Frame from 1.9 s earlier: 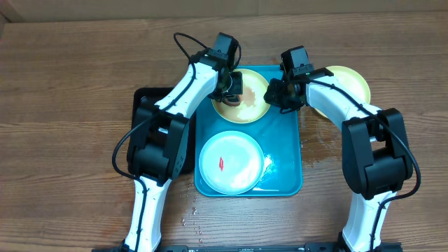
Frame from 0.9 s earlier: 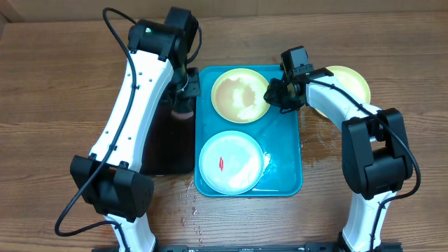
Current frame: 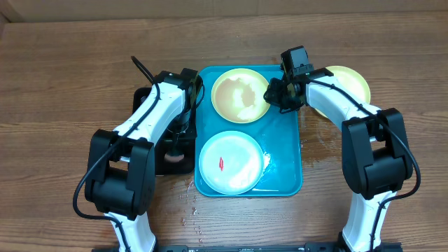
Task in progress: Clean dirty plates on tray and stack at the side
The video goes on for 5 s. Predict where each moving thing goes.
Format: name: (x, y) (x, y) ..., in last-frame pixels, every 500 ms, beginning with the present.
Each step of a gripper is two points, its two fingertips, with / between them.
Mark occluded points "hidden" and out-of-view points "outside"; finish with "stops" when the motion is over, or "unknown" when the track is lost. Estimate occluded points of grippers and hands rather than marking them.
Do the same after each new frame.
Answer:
yellow plate: (241, 95) (241, 95) (238, 95) (237, 85) (218, 85) (188, 84) (182, 63) (179, 56) (178, 76) (242, 76) (323, 65)
robot's left gripper: (171, 147)/(177, 147) (162, 115)/(177, 112) (119, 89)/(163, 75) (114, 93)/(158, 78) (114, 93)/(158, 78) (114, 92)/(158, 78) (108, 92)/(153, 77) (103, 93)/(149, 77) (110, 92)/(155, 78) stops
robot's right gripper: (271, 99)/(273, 100) (267, 98)/(277, 101) (269, 100)/(269, 100) (277, 93)/(277, 93) (247, 91)/(247, 91) (217, 80)/(217, 80) (203, 65)/(203, 65) (204, 61)/(204, 61) (205, 79)/(206, 79) (247, 71)/(247, 71) (353, 75)/(353, 75)

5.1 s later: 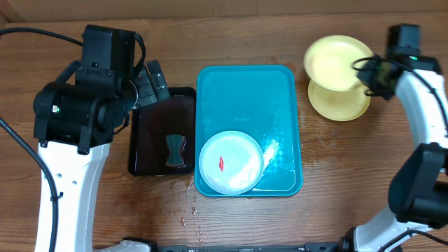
yellow plate: (339, 63) (339, 76) (339, 89) stops
robot's right gripper: (369, 81)/(369, 81) (370, 105)/(370, 106) (338, 99)/(361, 117) (320, 104)/(346, 121) (320, 104)/(346, 121) (309, 91)/(332, 104) (242, 125)/(271, 122) (252, 145)/(287, 145) (263, 140)/(301, 141) (263, 136)/(299, 137) (270, 129)/(305, 133)

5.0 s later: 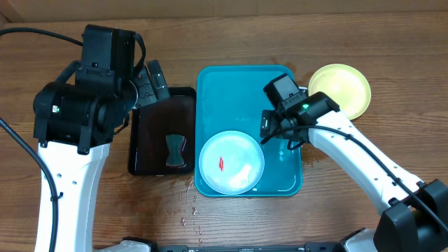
robot's right gripper: (270, 129)/(305, 133) (273, 122)/(307, 125) (271, 126)/(306, 128) (257, 138)/(289, 140) (264, 154)/(273, 154) (263, 164)/(272, 164) (269, 160)/(269, 160) (269, 154)/(269, 154) (270, 152)/(270, 152) (274, 142)/(274, 142) (268, 146)/(277, 146)

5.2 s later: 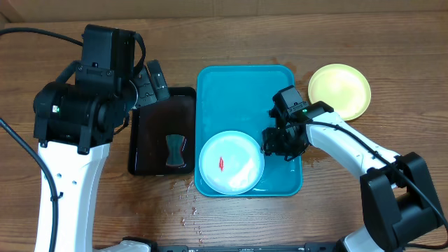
light blue plate: (232, 162) (232, 162) (232, 162) (232, 162) (233, 162) (240, 136) (244, 119) stops
robot's left gripper: (111, 93)/(156, 78) (111, 93)/(156, 78) (111, 93)/(156, 78) (111, 93)/(156, 78) (111, 93)/(156, 78) (111, 93)/(156, 78) (111, 93)/(156, 78) (113, 86)/(157, 71) (146, 123)/(185, 111) (158, 132)/(185, 124) (168, 150)/(182, 146)
robot's right gripper: (263, 151)/(279, 151) (247, 161)/(276, 156) (246, 159)/(274, 154) (259, 157)/(265, 156) (265, 161)/(266, 161) (273, 128)/(273, 128) (277, 118)/(277, 118) (278, 120)/(278, 120) stops

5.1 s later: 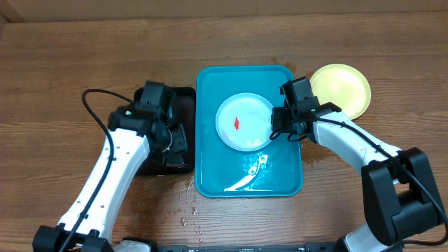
dark green sponge: (176, 150) (176, 150) (176, 151) (176, 152) (176, 149) (173, 122) (170, 101) (174, 109) (174, 110) (173, 110) (180, 103)
robot's left gripper: (168, 151)/(182, 146) (168, 147)/(181, 144) (170, 154)/(179, 152) (169, 152)/(179, 150) (174, 152)/(175, 152) (166, 101)/(166, 101) (169, 99)/(170, 99) (174, 109)/(174, 109) (174, 110)/(175, 110) (172, 110)/(172, 110) (171, 99)/(171, 99)
robot's right gripper: (278, 120)/(280, 120) (278, 120)/(280, 120) (278, 120)/(280, 120) (278, 120)/(280, 120) (277, 120)/(281, 121) (272, 120)/(286, 121) (277, 120)/(281, 120) (277, 121)/(281, 122) (273, 126)/(278, 126) (266, 126)/(278, 127) (273, 108)/(286, 112)

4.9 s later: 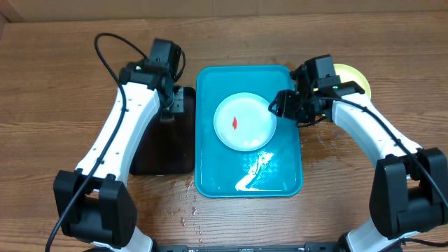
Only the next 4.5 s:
light blue plate: (244, 122) (244, 122) (244, 122) (241, 121) (237, 120) (237, 120) (235, 120) (230, 120) stops
dark green sponge: (168, 107) (229, 89) (241, 105) (235, 106) (232, 107) (230, 108) (230, 108) (230, 109) (215, 113) (214, 118)
robot's left gripper: (165, 106)/(165, 106) (228, 90)/(229, 90) (241, 105)/(241, 105) (234, 103)/(234, 103) (231, 103)/(231, 103) (228, 106)/(229, 106) (229, 103)/(229, 103) (228, 106)/(228, 106) (214, 108)/(214, 108) (215, 118)/(215, 118)
robot's right gripper: (271, 109)/(285, 112) (275, 111)/(284, 116) (278, 122)/(286, 127) (262, 129)/(268, 133) (262, 119)/(272, 125) (265, 121)/(271, 124) (262, 124)/(264, 125) stops

